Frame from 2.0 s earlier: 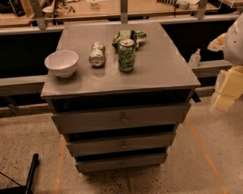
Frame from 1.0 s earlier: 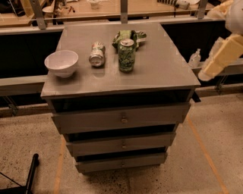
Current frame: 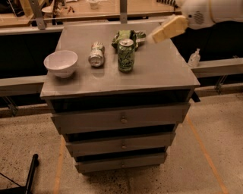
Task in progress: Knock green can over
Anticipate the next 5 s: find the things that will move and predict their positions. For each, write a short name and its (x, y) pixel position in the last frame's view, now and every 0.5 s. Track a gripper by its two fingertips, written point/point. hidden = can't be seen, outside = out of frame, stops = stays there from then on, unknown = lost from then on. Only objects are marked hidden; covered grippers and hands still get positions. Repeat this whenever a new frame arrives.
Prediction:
green can: (126, 56) (126, 56) (126, 56) (126, 56) (126, 56) (126, 56) (126, 56) (127, 54) (127, 53) (126, 52) (123, 50)
robot gripper: (149, 39)/(167, 1) (138, 37)/(160, 1) (131, 38)/(158, 3) (122, 45)/(152, 12) (118, 53)/(148, 24) (117, 55)/(143, 30) (117, 55)/(138, 33) (117, 49)/(129, 37) (117, 48)/(126, 37) (116, 47)/(125, 36) (114, 45)/(121, 33)

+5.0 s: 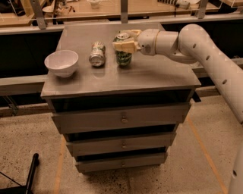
green can: (123, 50) (130, 36) (147, 33) (153, 43) (148, 48) (137, 53) (129, 60) (128, 59) (126, 60) stops
robot gripper: (114, 45)/(121, 33) (120, 33)/(126, 20) (134, 32)/(138, 19) (140, 45)/(140, 32) (135, 53)/(135, 39) (126, 59)/(126, 45) (120, 68)/(120, 53) (118, 69)/(118, 52) (119, 72)/(118, 47) (123, 73)/(121, 41) (131, 72)/(126, 38)

